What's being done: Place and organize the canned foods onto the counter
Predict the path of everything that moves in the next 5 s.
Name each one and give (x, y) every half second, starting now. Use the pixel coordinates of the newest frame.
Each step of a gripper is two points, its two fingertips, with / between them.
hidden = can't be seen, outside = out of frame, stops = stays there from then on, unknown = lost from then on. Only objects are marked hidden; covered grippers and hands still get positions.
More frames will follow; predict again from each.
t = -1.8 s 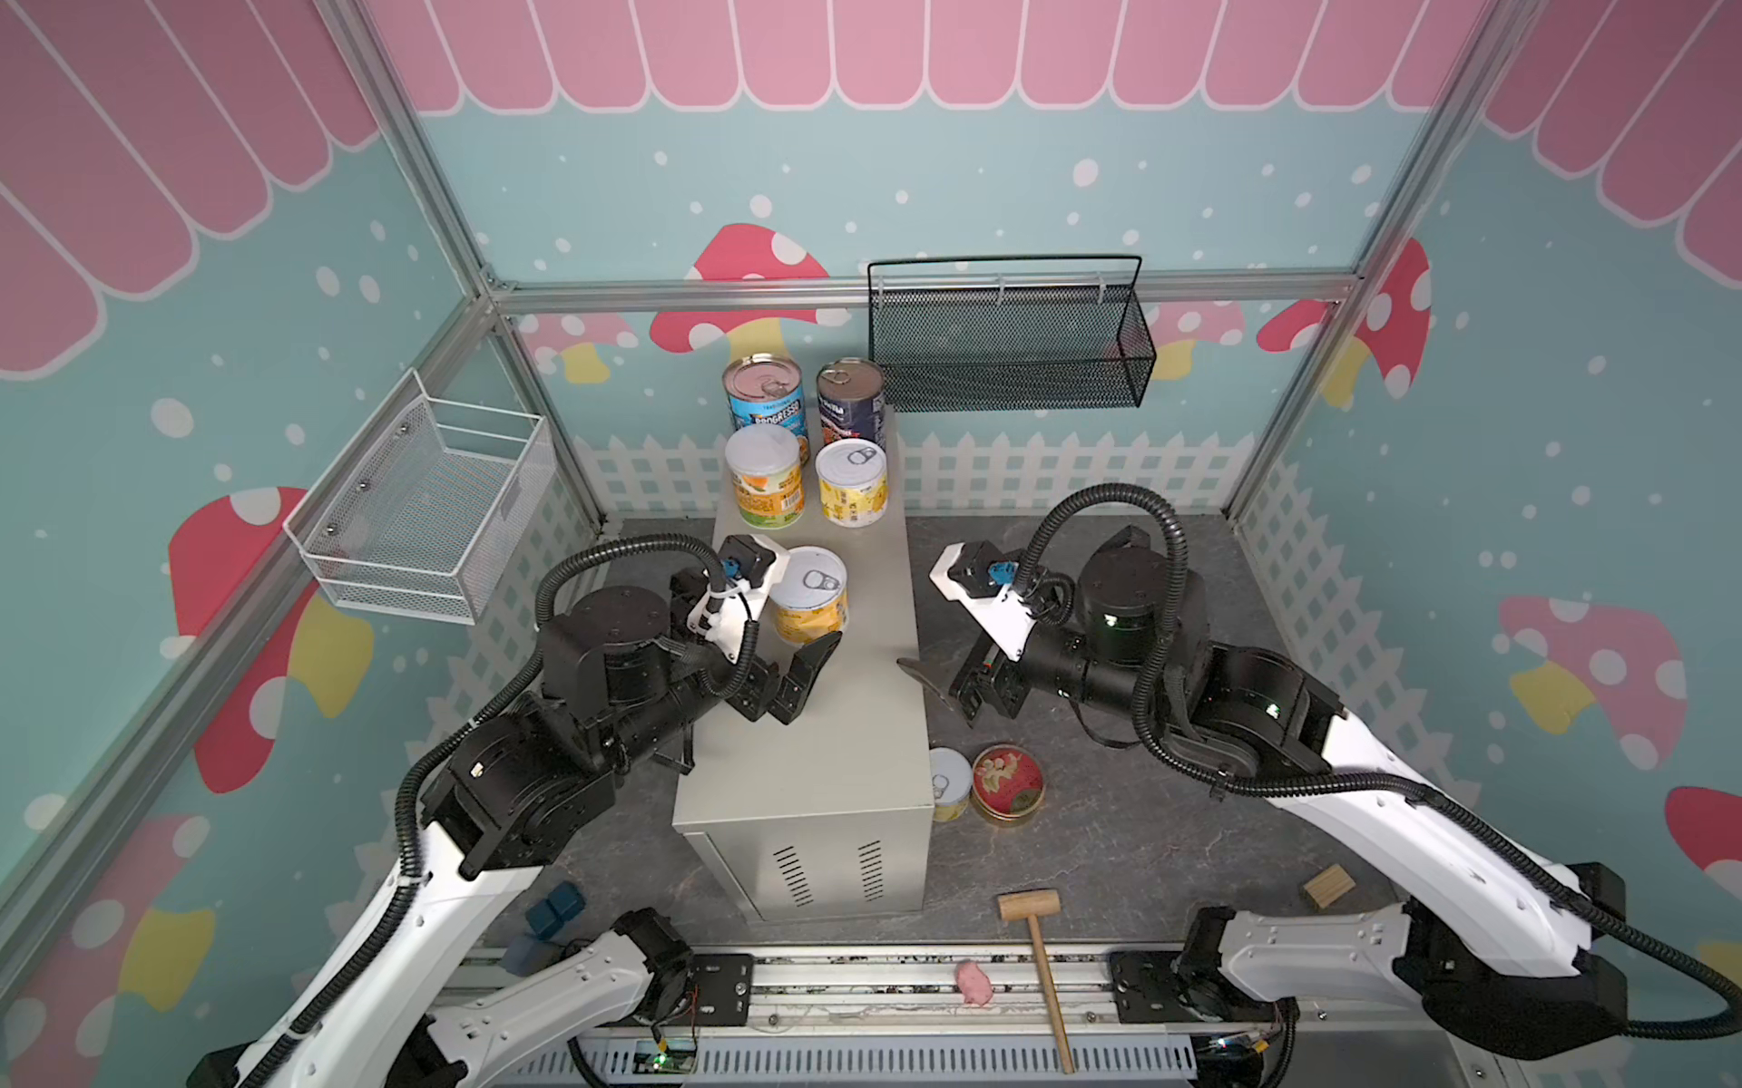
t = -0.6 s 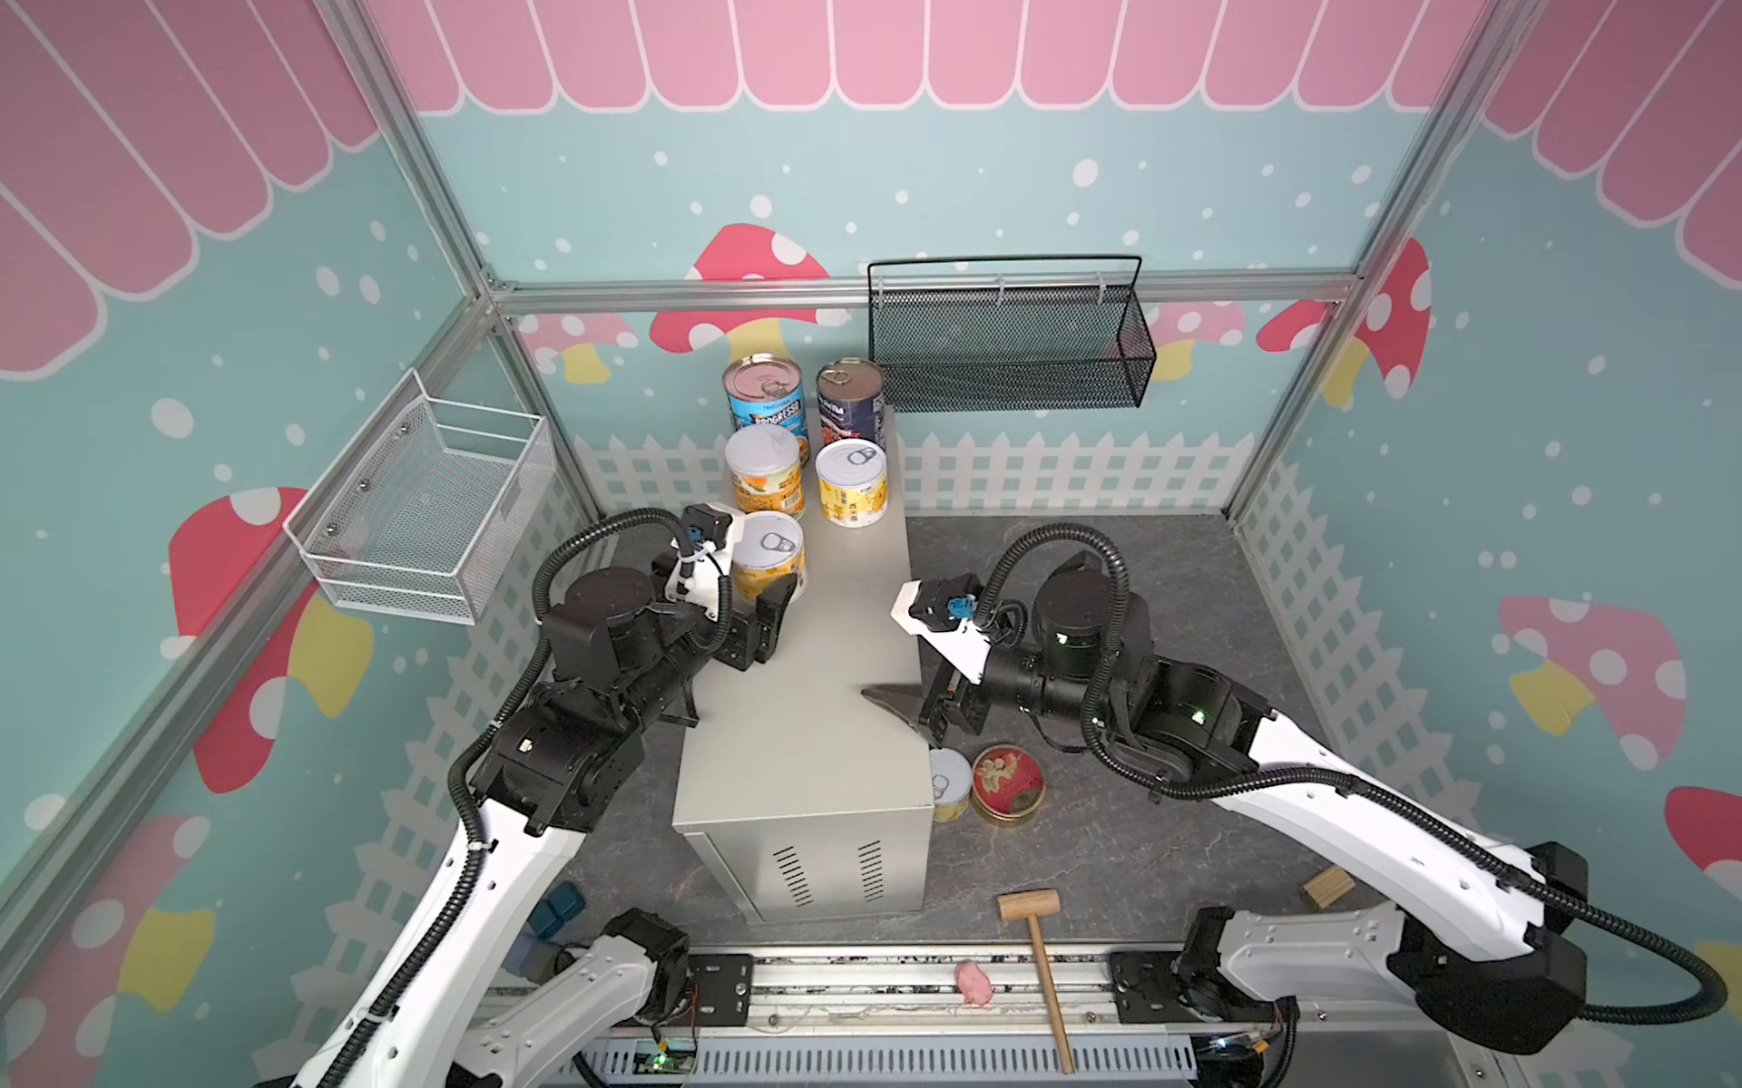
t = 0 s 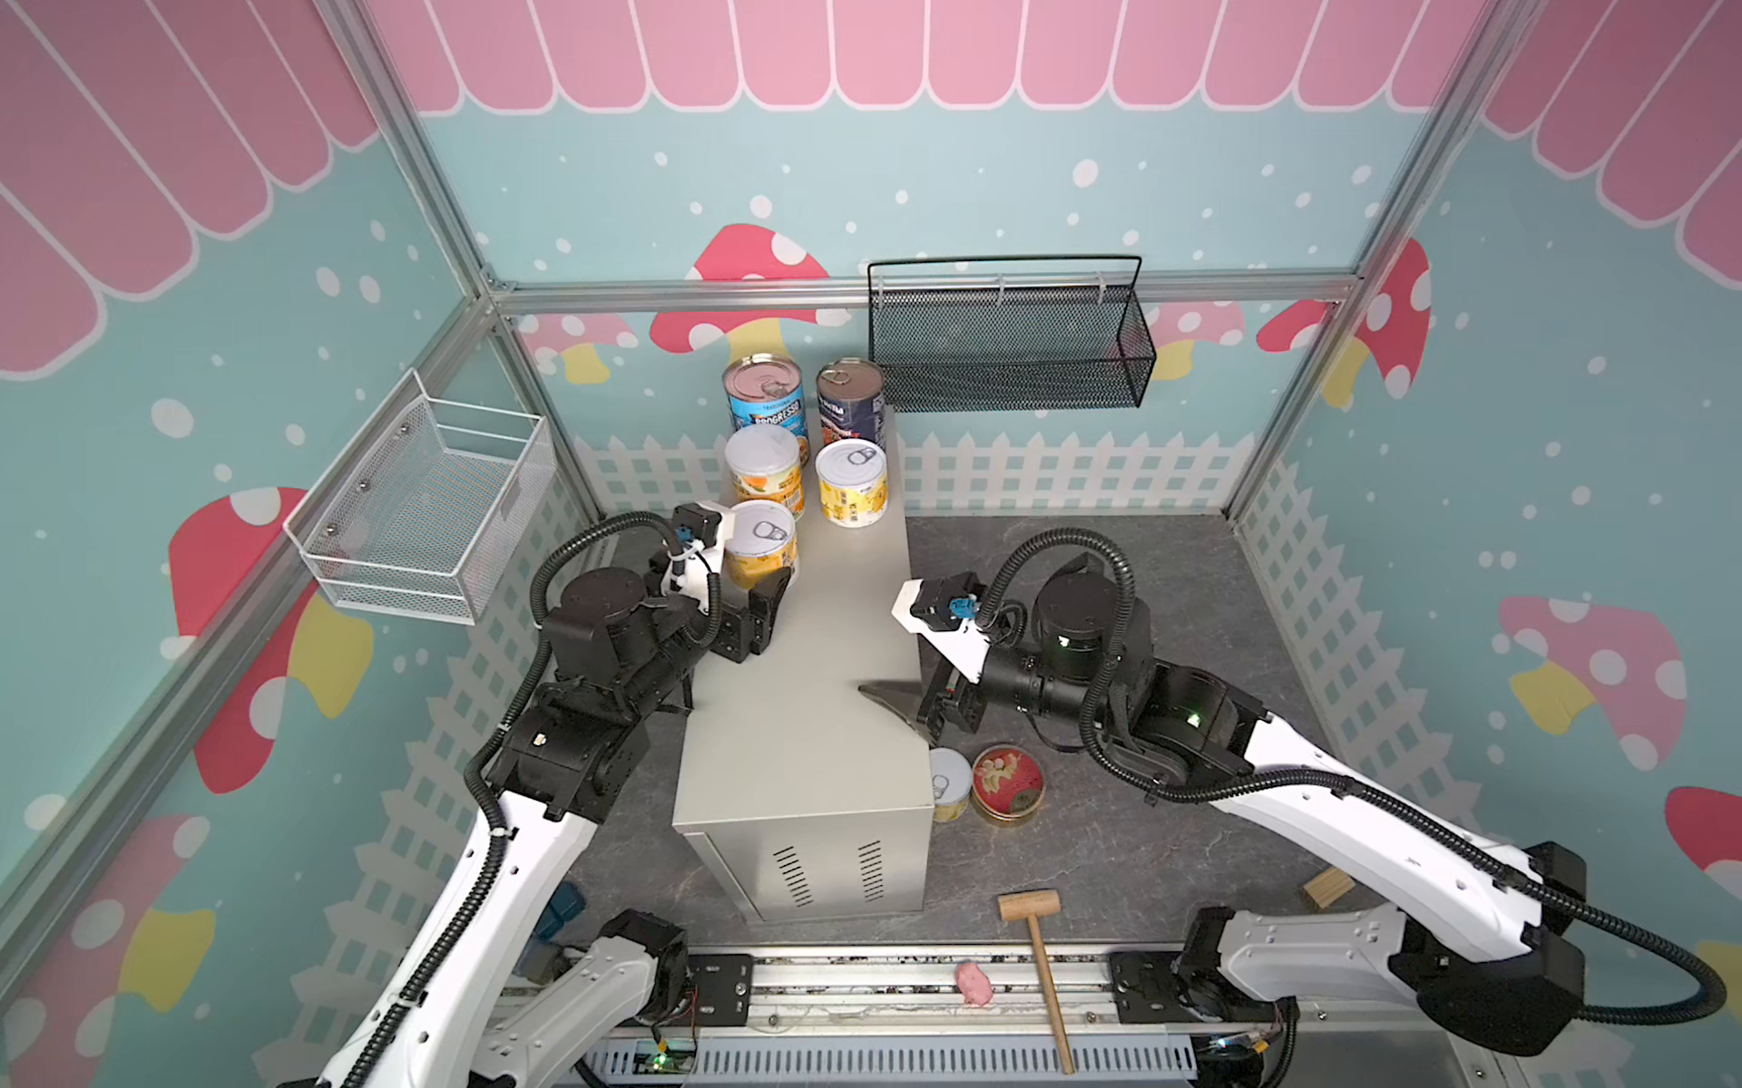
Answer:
robot's left gripper: (726, 544)/(787, 571) (729, 538)/(795, 567) (737, 535)/(798, 563) (738, 535)/(797, 562) (698, 550)/(781, 578) (593, 582)/(693, 581) (599, 561)/(695, 555) (609, 541)/(704, 541) (620, 540)/(714, 541) stops
robot's right gripper: (857, 683)/(900, 602) (855, 682)/(899, 602) (850, 679)/(894, 601) (835, 669)/(880, 594) (824, 626)/(881, 563) (832, 584)/(895, 543) (844, 580)/(890, 552) stops

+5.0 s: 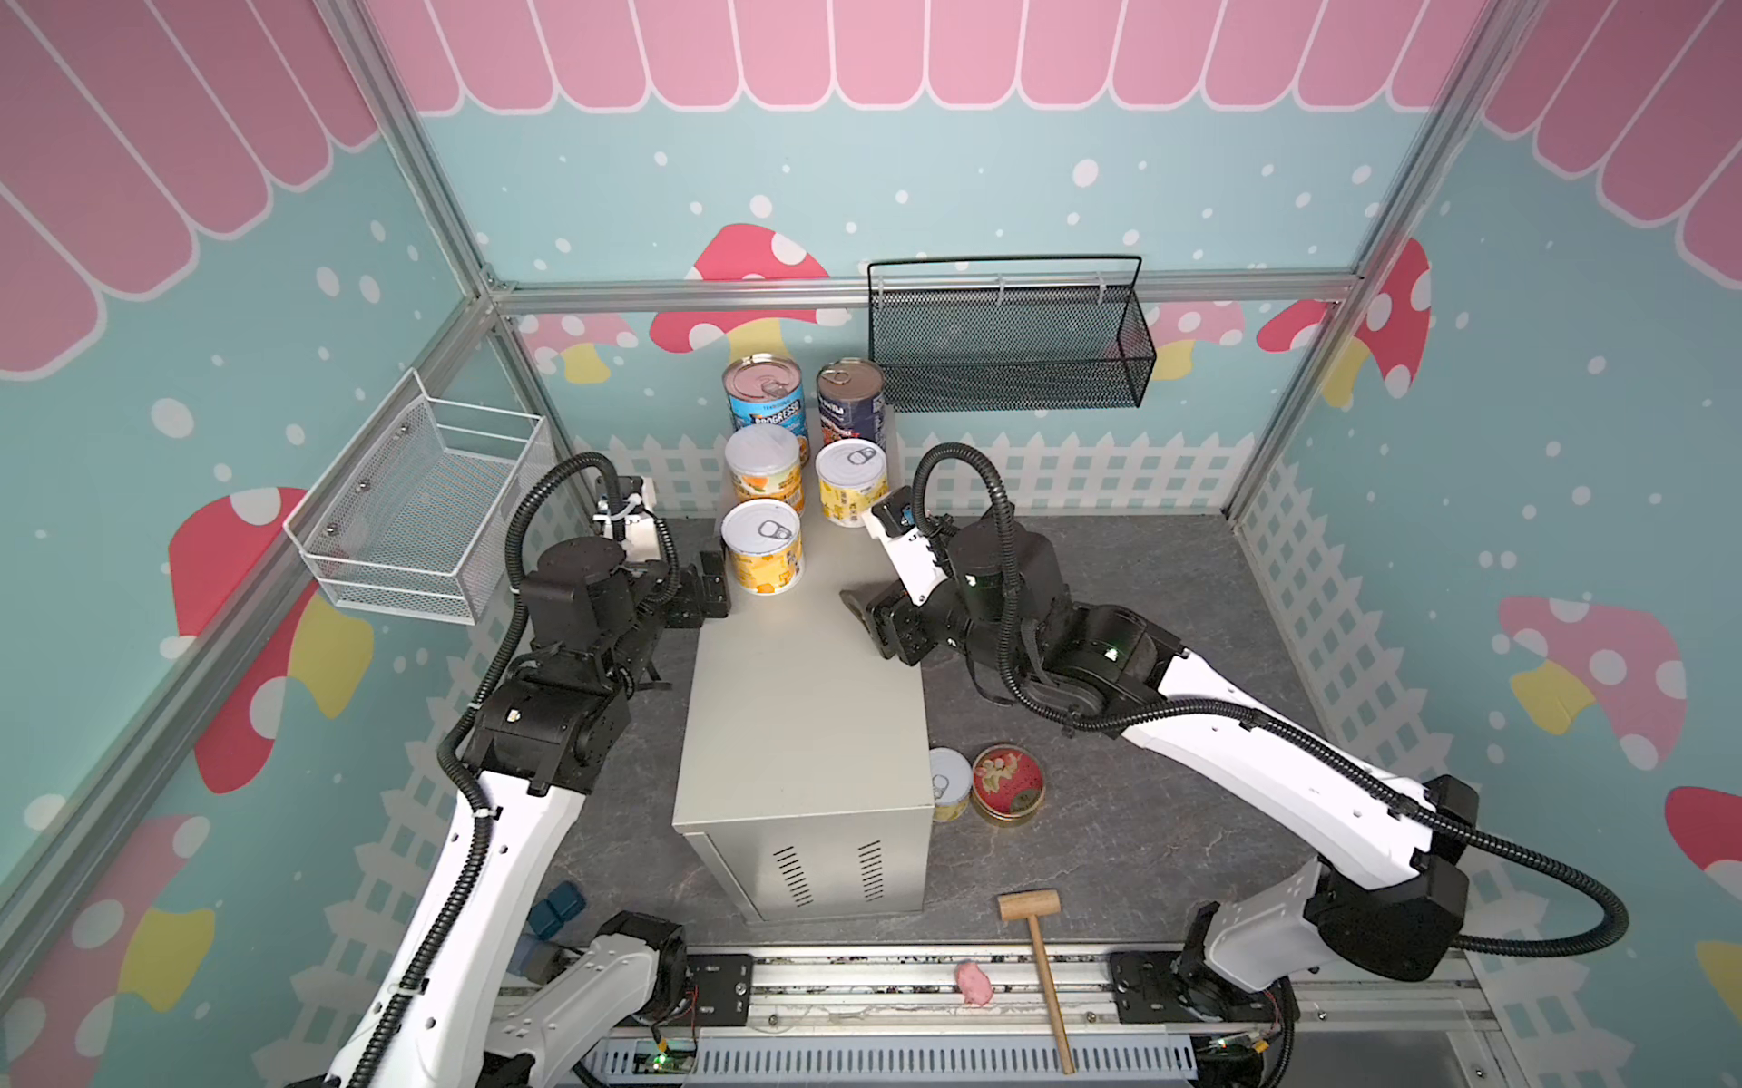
robot's left gripper: (627, 539)/(719, 541) (570, 533)/(677, 530) (579, 536)/(691, 561) (707, 587)/(785, 640) (810, 642)/(869, 713) (829, 638)/(891, 710) (821, 635)/(886, 705) (816, 627)/(882, 697) (814, 627)/(881, 697) (819, 633)/(882, 706) (875, 656)/(928, 741)
robot's right gripper: (842, 590)/(890, 560) (837, 586)/(891, 554) (821, 571)/(886, 540) (912, 569)/(991, 546) (997, 679)/(1068, 667) (949, 800)/(1006, 770) (939, 820)/(981, 771) (926, 813)/(963, 762) (920, 804)/(955, 757) (923, 792)/(954, 754) (933, 793)/(964, 756)

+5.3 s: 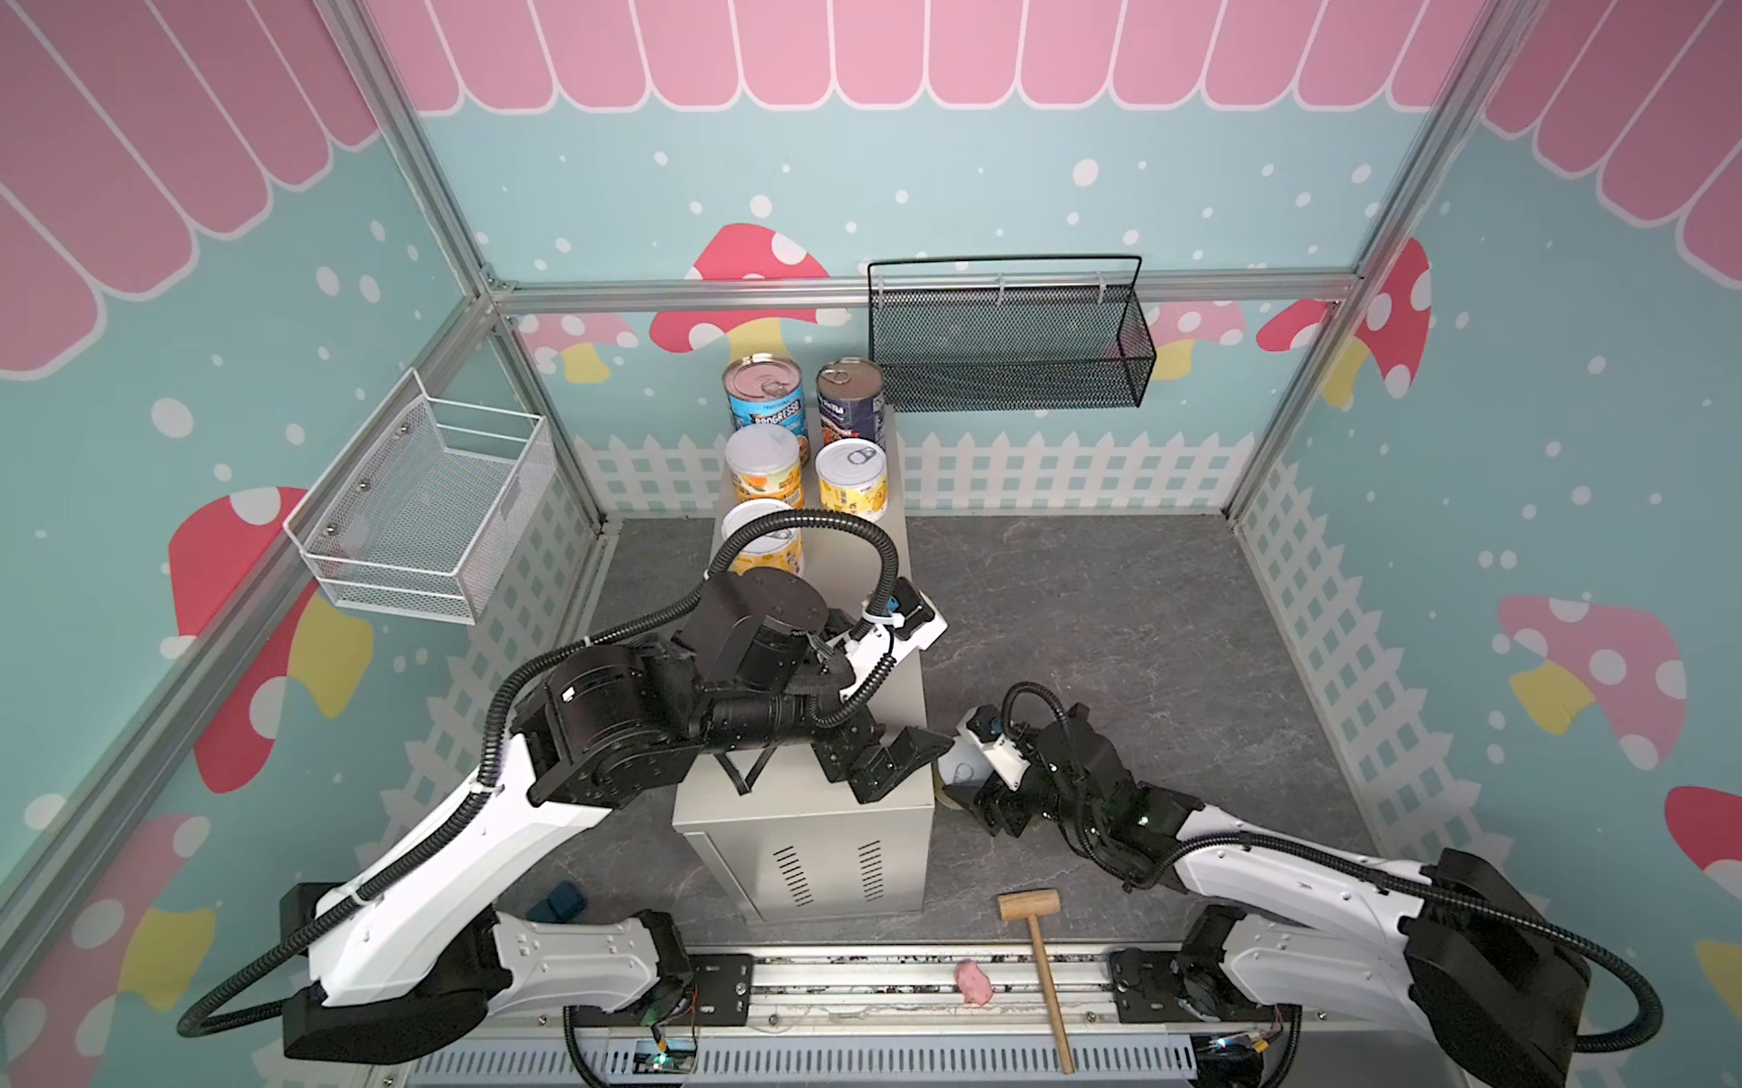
yellow can with pull tab: (964, 770) (1010, 748) (1027, 702) (1021, 669) (990, 648) (949, 624) (926, 607) (891, 593) (874, 582) stops
robot's left gripper: (894, 657)/(947, 744) (902, 650)/(957, 737) (878, 631)/(939, 716) (814, 632)/(878, 718) (741, 630)/(817, 707) (687, 609)/(778, 672) (679, 605)/(772, 667) (712, 605)/(799, 674) (747, 622)/(823, 701) stops
robot's right gripper: (943, 786)/(976, 749) (987, 754)/(1027, 729) (1003, 704)/(1047, 677) (996, 678)/(1038, 638) (968, 666)/(998, 613) (917, 643)/(939, 585) (905, 627)/(928, 566) (868, 605)/(893, 551) (851, 593)/(878, 542) (854, 596)/(889, 534) (860, 607)/(896, 544)

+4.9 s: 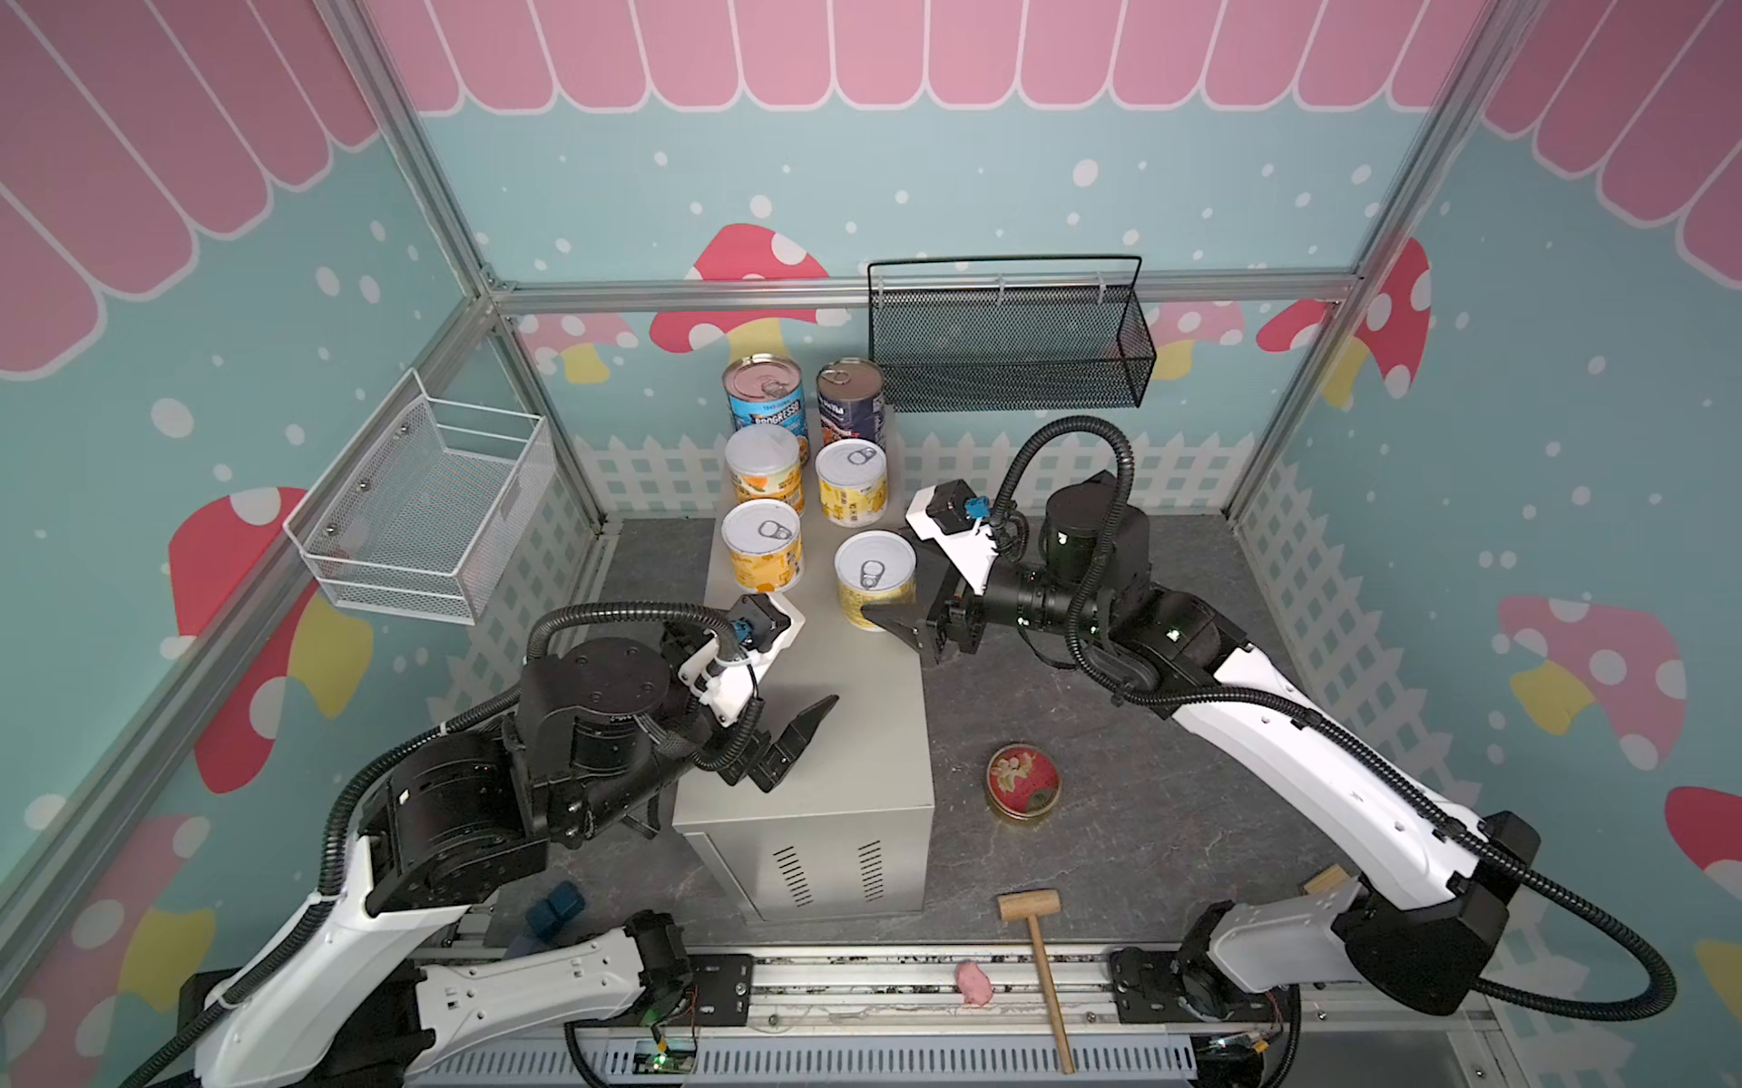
yellow can with pull tab: (874, 579) (871, 582) (860, 577) (854, 562) (852, 548) stops
robot's right gripper: (861, 606)/(896, 543) (857, 599)/(889, 543) (844, 589)/(873, 541) (839, 574)/(870, 529) (835, 555)/(871, 514) (835, 550)/(873, 510) (832, 559)/(877, 510) (881, 558)/(941, 508) (898, 545)/(966, 513) stops

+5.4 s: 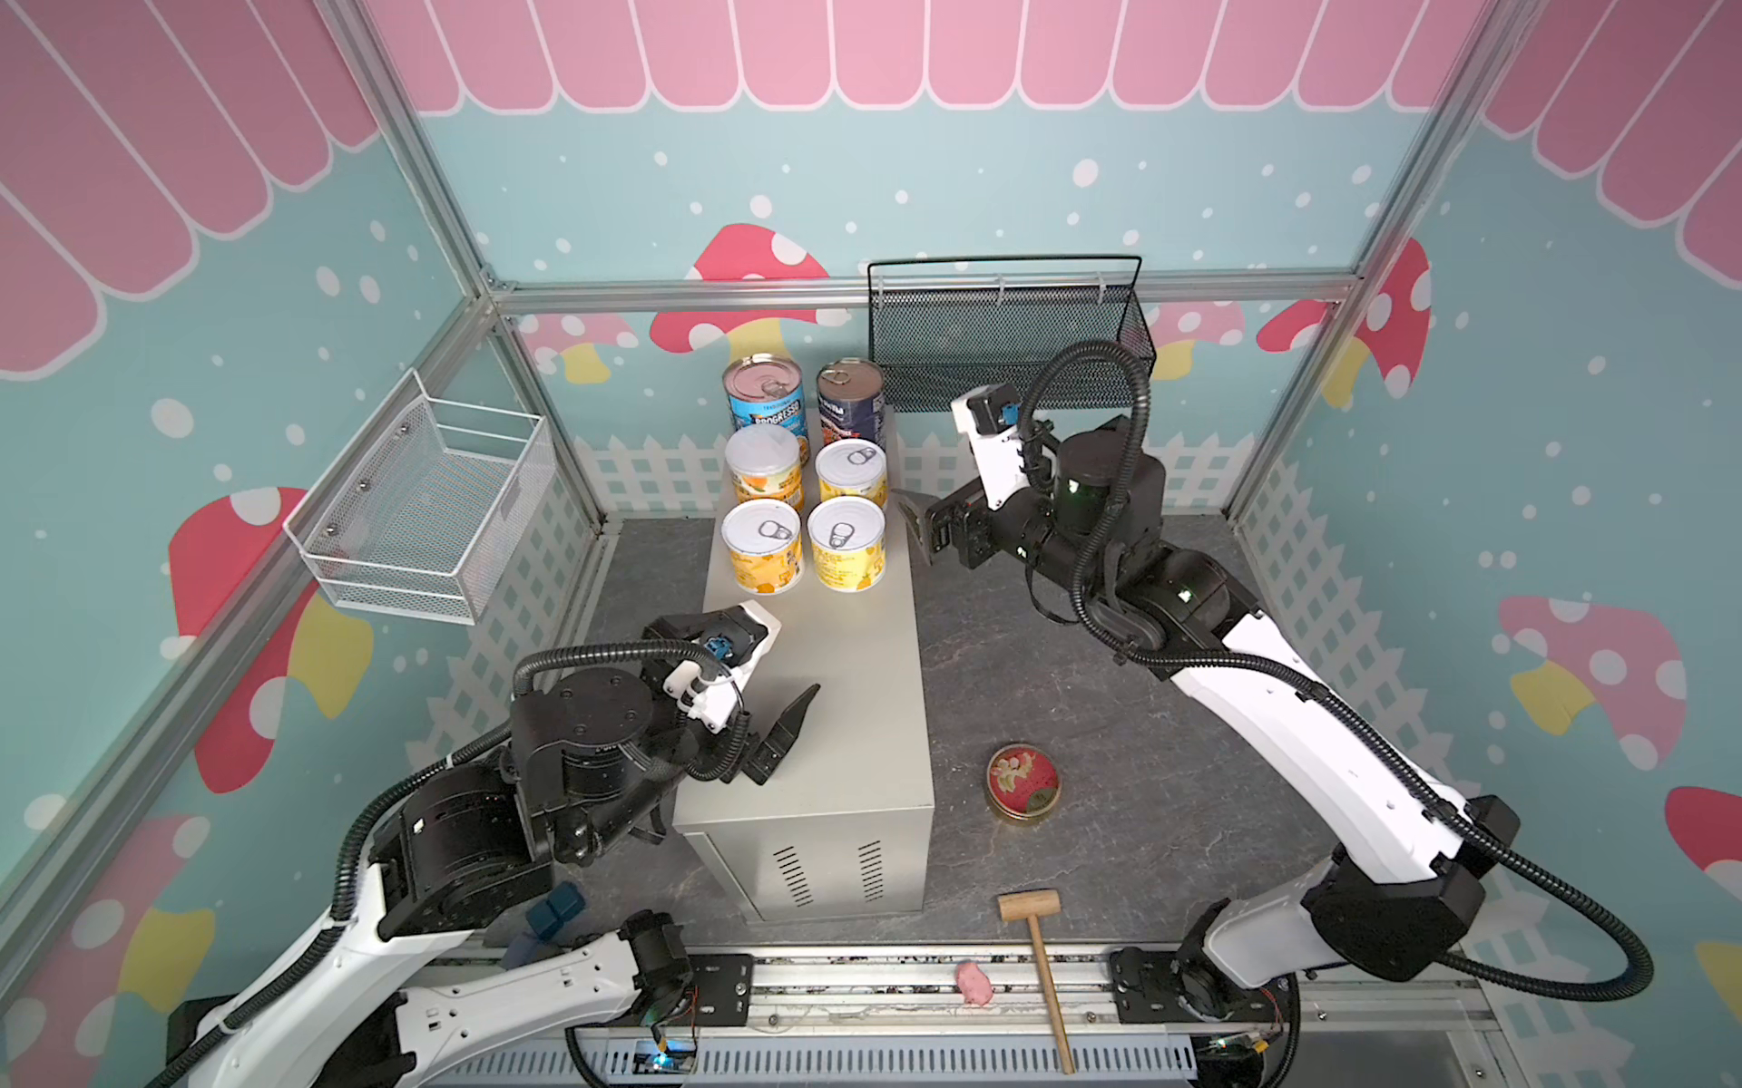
robot's right gripper: (893, 490)/(965, 455) (857, 493)/(925, 457) (864, 498)/(933, 463) stops

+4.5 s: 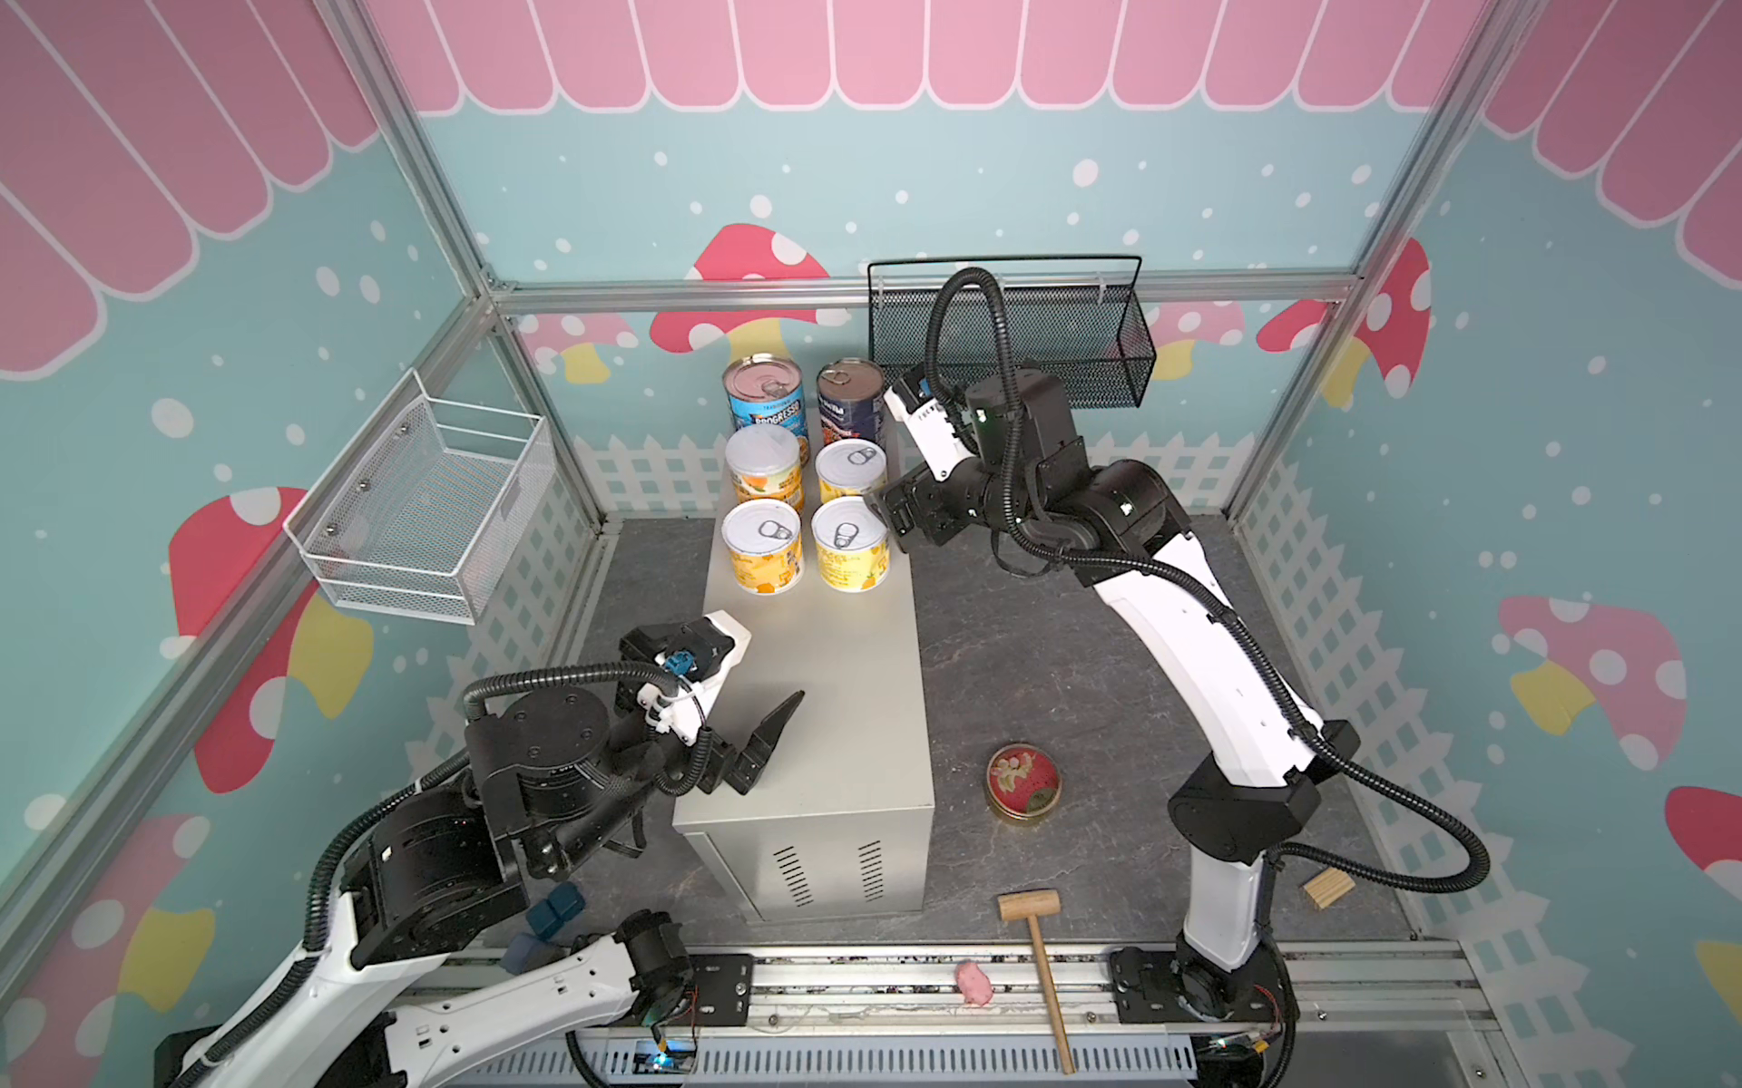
robot's left gripper: (717, 623)/(800, 693) (717, 623)/(800, 693) (719, 623)/(801, 693) (765, 636)/(834, 720) (878, 657)/(929, 752) (985, 678)/(1035, 777) (1012, 694)/(1063, 794) (996, 686)/(1048, 784) (973, 665)/(1029, 765) (955, 652)/(1016, 752) (960, 651)/(1020, 750)
robot's right gripper: (868, 495)/(938, 458) (869, 495)/(939, 458) (863, 477)/(933, 438) (906, 503)/(979, 462) (997, 643)/(1071, 622) (1016, 773)/(1082, 768) (1015, 796)/(1077, 798) (993, 787)/(1053, 787) stops

